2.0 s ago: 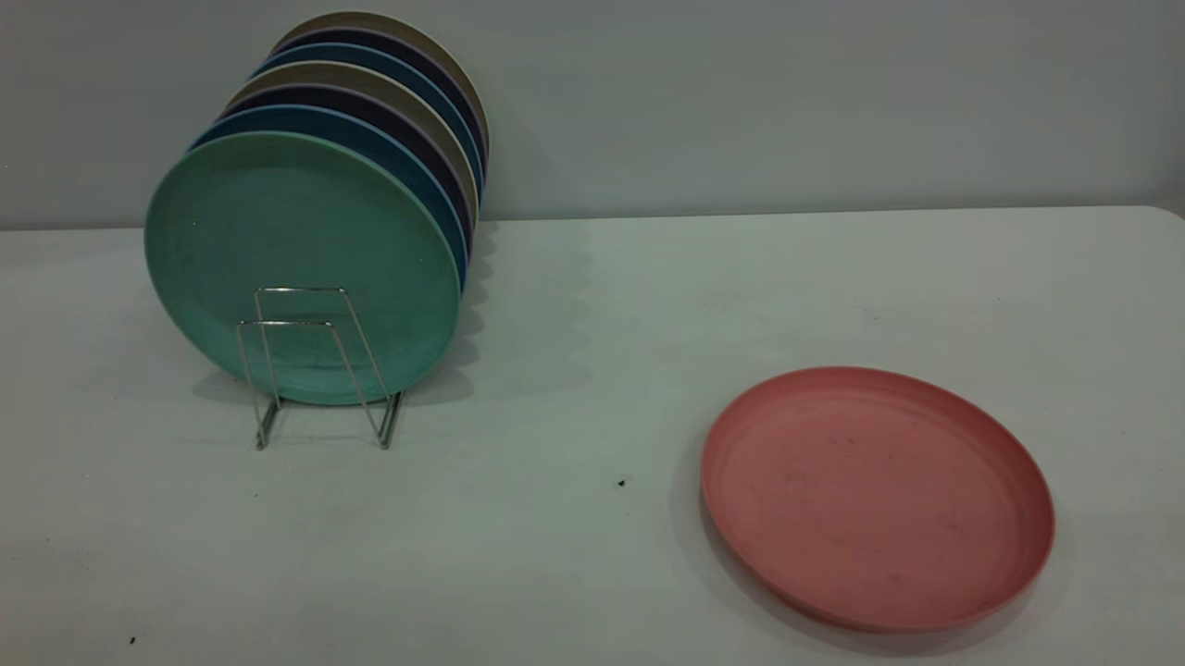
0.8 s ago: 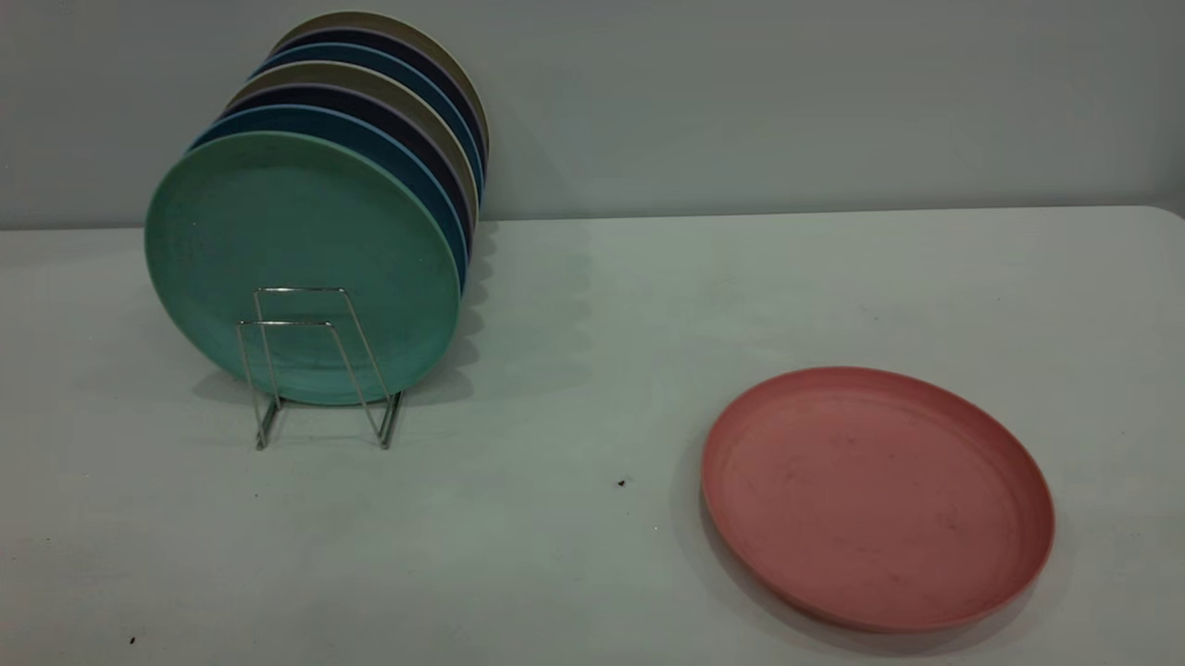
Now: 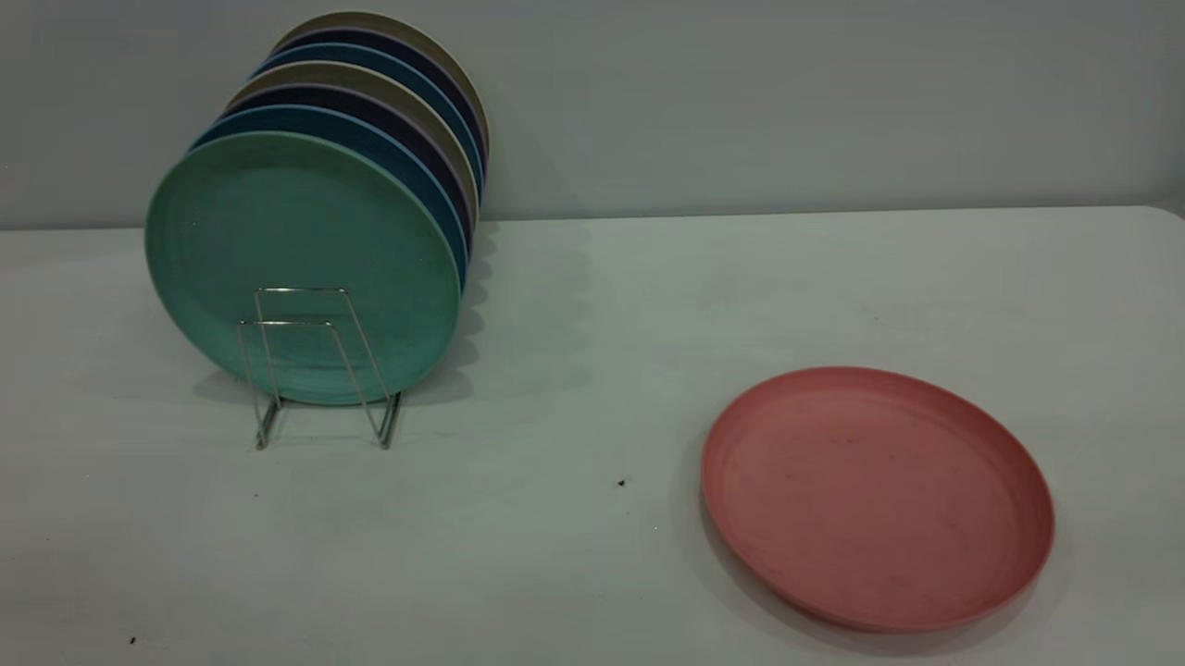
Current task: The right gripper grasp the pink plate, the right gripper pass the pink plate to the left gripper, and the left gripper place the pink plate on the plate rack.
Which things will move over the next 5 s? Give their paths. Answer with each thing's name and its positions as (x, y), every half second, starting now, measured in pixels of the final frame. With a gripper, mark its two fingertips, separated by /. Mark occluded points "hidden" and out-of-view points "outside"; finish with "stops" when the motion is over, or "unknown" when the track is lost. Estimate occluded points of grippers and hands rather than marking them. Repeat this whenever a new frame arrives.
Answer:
pink plate: (878, 498) (878, 498) (878, 498) (878, 498) (878, 498) (845, 487) (813, 475) (754, 446) (737, 444) (721, 444) (468, 292)
robot's left gripper: outside outside (179, 166)/(253, 167) (385, 272)/(454, 283) (394, 271)/(464, 280) (395, 266)/(465, 274) (423, 304)/(495, 303) (544, 381)/(618, 360) (614, 410)/(624, 407) (609, 392)/(618, 391) (368, 197)/(374, 200)
robot's right gripper: outside outside (1069, 363)/(1146, 380) (1059, 418)/(1116, 451) (1026, 474)/(1076, 513) (972, 496)/(1012, 535) (940, 497)/(942, 498) (878, 467)/(879, 468) (868, 465)/(869, 466) (864, 365)/(888, 421) outside/(1016, 53)

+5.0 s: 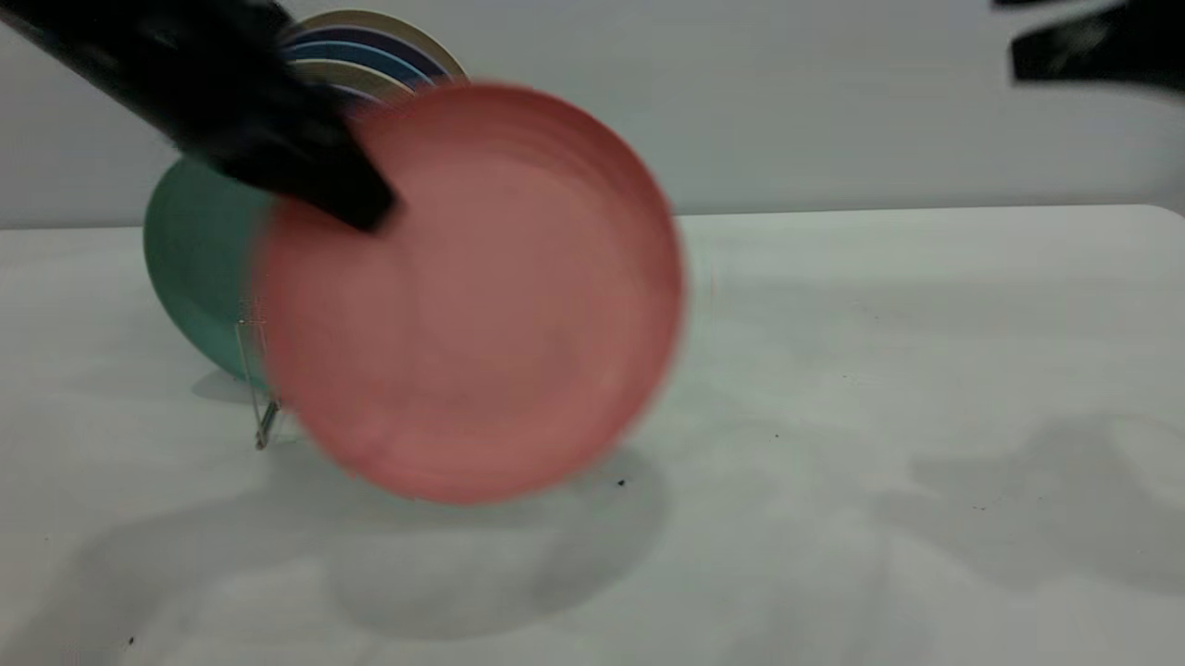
pink plate: (468, 292) (149, 148) (169, 143) (189, 141) (208, 174) (227, 231) (250, 278) (270, 303) stops
robot's left gripper: (368, 197)/(374, 200) outside outside/(109, 1) (174, 9)/(173, 22) (185, 47)/(183, 59) (211, 119)/(209, 130) (234, 159)/(230, 178) (231, 139)/(227, 179) (219, 108)/(223, 145) (194, 43)/(201, 80) outside
robot's right gripper: outside/(1016, 53) outside outside outside outside outside outside outside outside outside outside

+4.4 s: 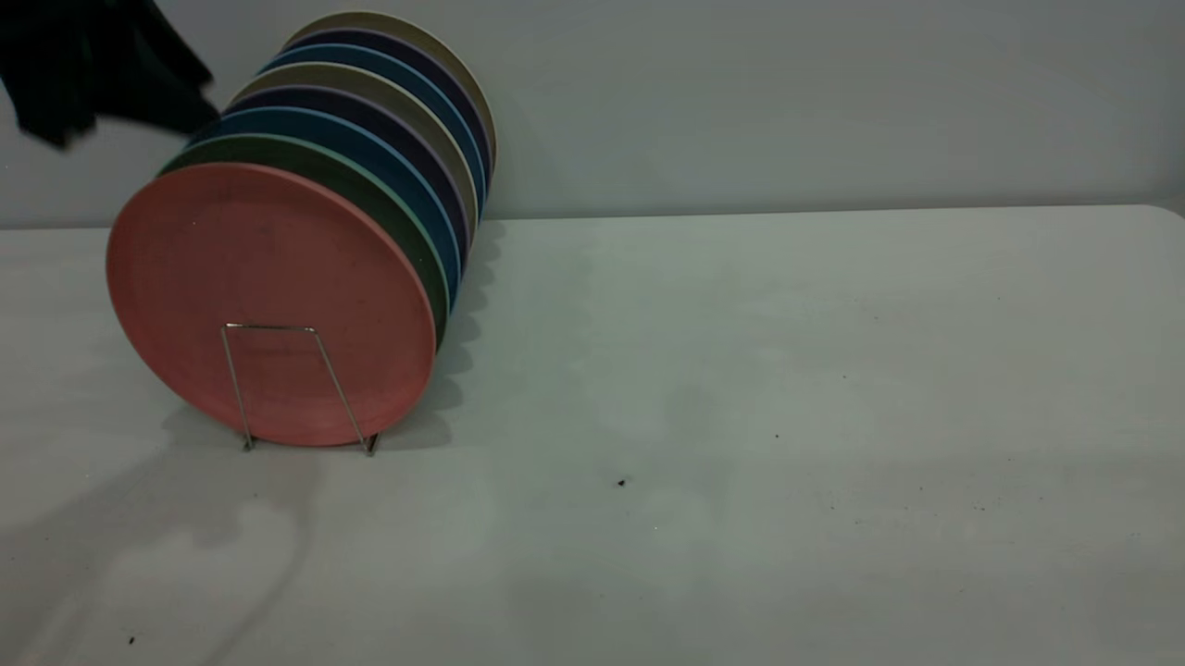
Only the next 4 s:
robot's left gripper: (208, 78)/(213, 115) outside outside outside outside outside outside outside outside

